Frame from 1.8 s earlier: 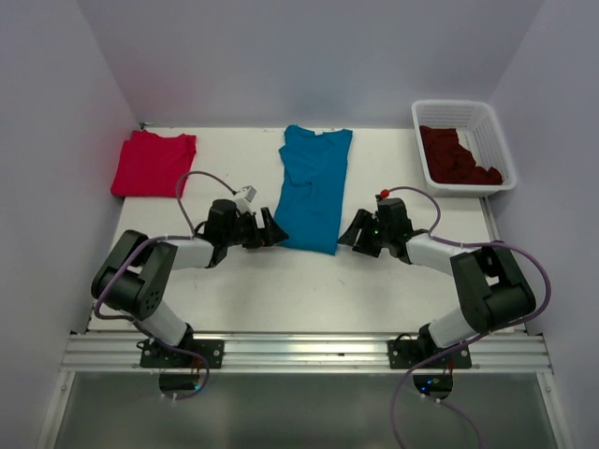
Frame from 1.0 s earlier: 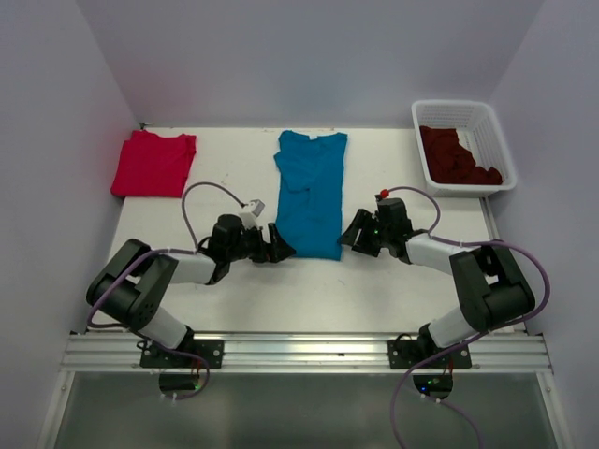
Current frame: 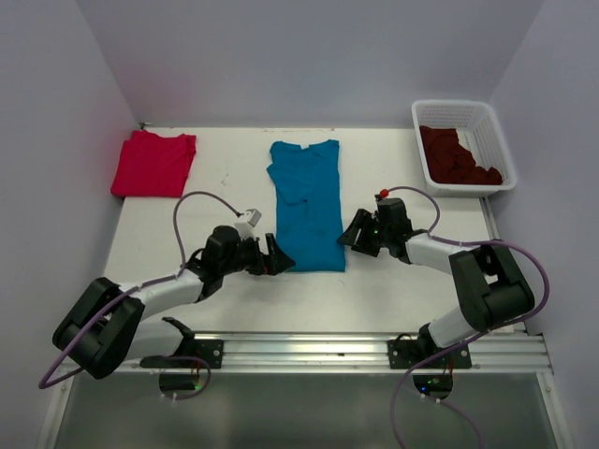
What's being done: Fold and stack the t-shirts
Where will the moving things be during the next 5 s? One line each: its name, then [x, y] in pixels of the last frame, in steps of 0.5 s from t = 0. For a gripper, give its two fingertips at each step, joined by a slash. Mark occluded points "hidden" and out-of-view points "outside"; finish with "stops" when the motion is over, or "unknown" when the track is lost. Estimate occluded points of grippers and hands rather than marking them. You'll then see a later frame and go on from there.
teal t-shirt: [308, 206] [308, 207] [308, 208] [308, 209] [308, 210] [308, 214] [303, 229] [301, 227] [298, 215] [296, 200] [296, 195]
robot's left gripper: [273, 260]/[294, 262] [266, 262]/[287, 262] [283, 265]/[289, 265] [286, 269]/[286, 269] [286, 270]/[286, 270] [287, 273]/[287, 273] [277, 286]/[277, 286] [273, 275]/[273, 275] [263, 222]/[263, 222] [259, 162]/[277, 155] [251, 142]/[271, 138]
robot's right gripper: [338, 242]/[352, 248] [338, 242]/[352, 248] [340, 245]/[353, 251] [347, 259]/[359, 265] [343, 265]/[353, 271] [344, 271]/[344, 271] [352, 277]/[352, 277] [350, 262]/[350, 262] [336, 213]/[336, 213] [302, 148]/[321, 153] [319, 158]/[340, 162]

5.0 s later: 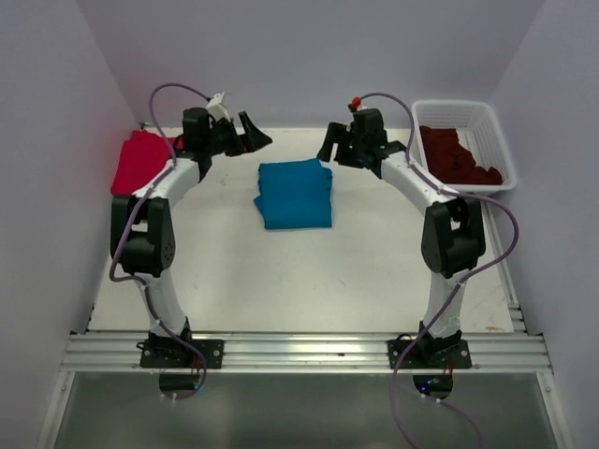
teal t-shirt: [296, 195] [296, 195] [302, 195] [308, 195] [309, 195] [309, 194] [309, 194] [310, 195] [297, 189] [272, 177] [228, 156]
robot's left gripper: [251, 144]/[271, 140] [247, 205]/[269, 201] [267, 194]/[283, 192] [286, 191]/[294, 188] [285, 192]/[296, 189] [285, 192]/[295, 190] [292, 190]/[302, 187] [306, 199]/[306, 198] [301, 198]/[302, 198] [267, 176]/[267, 175] [226, 146]/[227, 146]
robot's right gripper: [319, 157]/[340, 161] [327, 205]/[348, 209] [323, 204]/[342, 208] [321, 205]/[340, 209] [338, 201]/[349, 203] [338, 194]/[338, 194] [334, 197]/[334, 197] [332, 197]/[332, 197] [337, 207]/[337, 207] [347, 204]/[347, 204] [352, 225]/[352, 225]

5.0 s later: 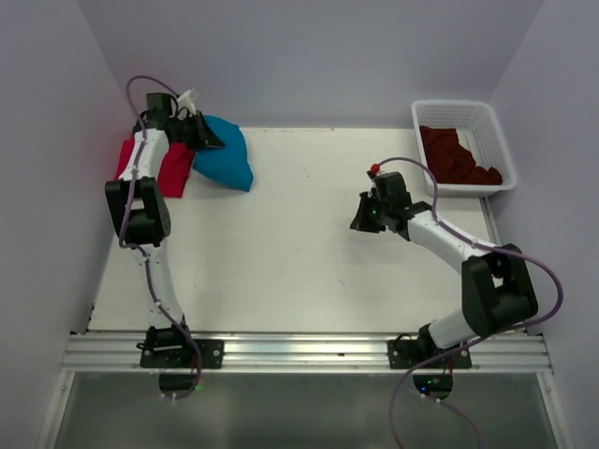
teal t-shirt: [223, 154] [188, 148] [161, 143] [163, 155] [160, 160] stops
robot's left gripper: [222, 146]/[223, 145] [184, 137]/[185, 137] [153, 133]/[154, 132] [149, 148]/[149, 148] [131, 162]/[149, 145] [132, 142]/[157, 128] [169, 132]/[195, 125] [185, 148]/[185, 148] [145, 160]/[145, 160] [131, 174]/[131, 174] [135, 175]/[135, 175]
robot's right gripper: [352, 226]/[352, 226] [349, 232]/[349, 232] [347, 237]/[347, 237] [347, 242]/[347, 242] [346, 244]/[346, 244] [346, 244]/[346, 244] [344, 244]/[344, 244] [347, 251]/[347, 251] stops

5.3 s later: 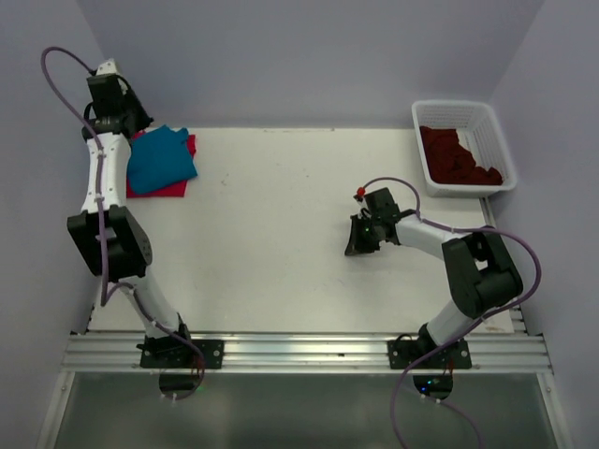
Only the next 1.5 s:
robot's left gripper: [146, 120]/[146, 119] [239, 177]/[265, 184] [241, 213]/[263, 229] [241, 218]/[263, 232]
robot's right gripper: [346, 252]/[346, 252] [329, 221]/[356, 214] [351, 236]/[380, 227] [353, 238]/[383, 229]

